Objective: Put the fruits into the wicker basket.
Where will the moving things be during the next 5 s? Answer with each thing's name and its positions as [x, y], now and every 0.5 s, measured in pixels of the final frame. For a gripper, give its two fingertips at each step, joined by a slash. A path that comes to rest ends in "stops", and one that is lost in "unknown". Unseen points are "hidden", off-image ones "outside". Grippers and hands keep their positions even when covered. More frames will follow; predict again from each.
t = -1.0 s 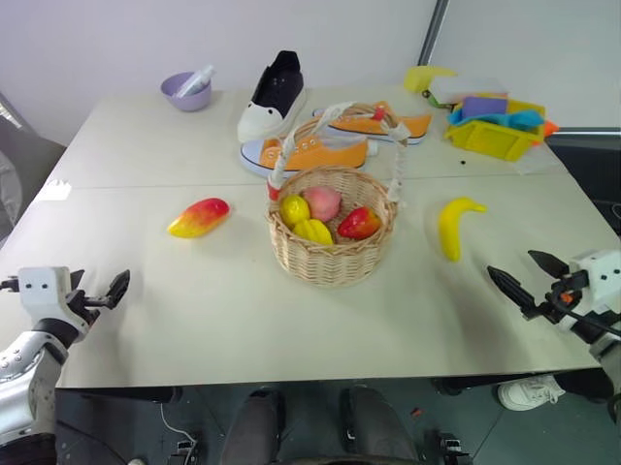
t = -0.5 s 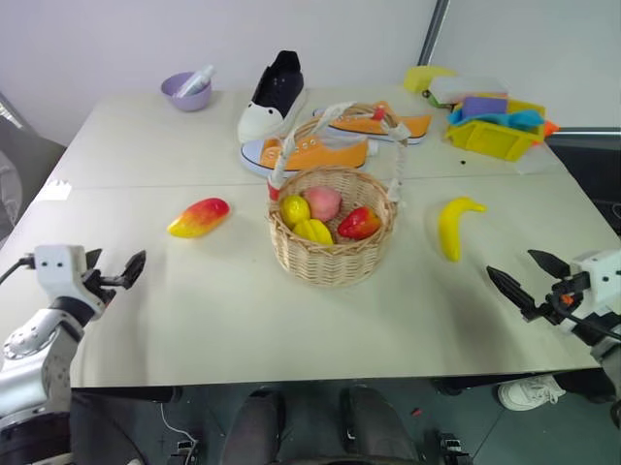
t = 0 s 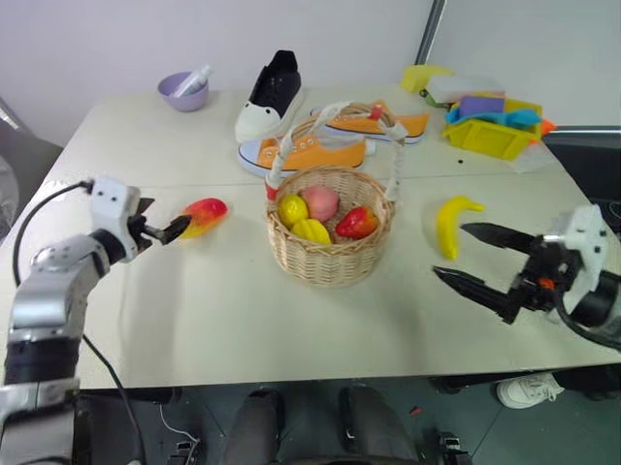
red-yellow mango: [199, 218] [198, 215] [198, 215] [319, 193] [352, 223] [352, 224] [339, 225] stops
yellow banana: [454, 224] [454, 224] [454, 224] [454, 224] [454, 224] [454, 224] [456, 224] [456, 224] [454, 222] [467, 226] [337, 211]
left gripper: [192, 215]/[155, 199] [210, 228]/[181, 207] [210, 226]/[184, 210] [326, 210]/[304, 183] [353, 237]/[334, 191] [321, 272]/[309, 221] [301, 260]/[285, 214] [303, 264]/[290, 214] [316, 275]/[308, 218] [302, 263]/[283, 219] [270, 247]/[253, 202]
right gripper: [432, 267]/[460, 226] [379, 280]/[401, 229] [376, 286]/[398, 233] [401, 266]/[429, 221] [428, 240]/[466, 215] [432, 229]/[468, 213] [474, 244]/[491, 235] [428, 244]/[465, 223] [441, 231]/[460, 219] [463, 249]/[483, 240] [344, 236]/[358, 219]

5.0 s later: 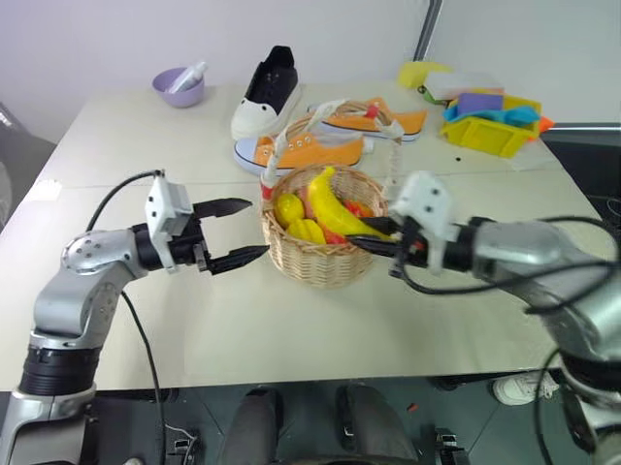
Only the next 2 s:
red-yellow mango: [334, 224] [334, 224] [334, 224] [389, 210] [482, 188]
yellow banana: [337, 211] [320, 211] [319, 213] [381, 200] [484, 178]
wicker basket: [325, 213] [325, 213] [325, 213] [387, 201] [491, 180]
yellow lemon: [287, 208] [287, 208] [287, 208] [349, 192] [452, 164]
pink peach: [316, 202] [316, 202] [316, 202] [380, 190] [486, 171]
yellow starfruit: [306, 234] [306, 234] [306, 234] [362, 216] [456, 185]
red pear-shaped fruit: [353, 217] [353, 217] [353, 217] [413, 210] [512, 198]
left gripper: [270, 247]/[253, 202] [277, 245]/[259, 200] [300, 223]/[278, 179] [307, 226]/[283, 182] [313, 230]/[290, 188]
right gripper: [344, 236]/[358, 219] [336, 224]/[354, 190] [359, 191]/[390, 171] [434, 181]/[460, 166] [546, 181]/[565, 164]

